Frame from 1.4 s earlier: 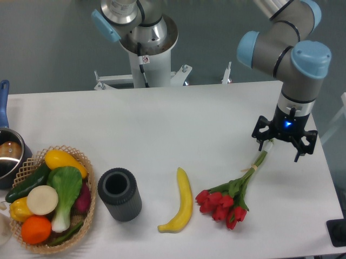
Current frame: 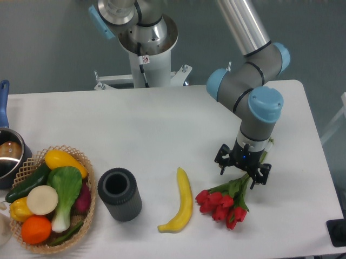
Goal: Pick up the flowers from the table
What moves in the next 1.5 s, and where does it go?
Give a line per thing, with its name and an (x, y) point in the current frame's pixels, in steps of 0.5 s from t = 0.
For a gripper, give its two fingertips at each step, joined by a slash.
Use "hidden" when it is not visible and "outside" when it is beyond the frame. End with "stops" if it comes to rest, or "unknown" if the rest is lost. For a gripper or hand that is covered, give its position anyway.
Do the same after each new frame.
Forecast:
bunch of red tulips: (233, 189) (233, 189) (232, 188) (252, 180)
gripper: (249, 185)/(222, 172) (253, 193)/(226, 180) (233, 187)/(233, 187) (255, 176)/(255, 176)

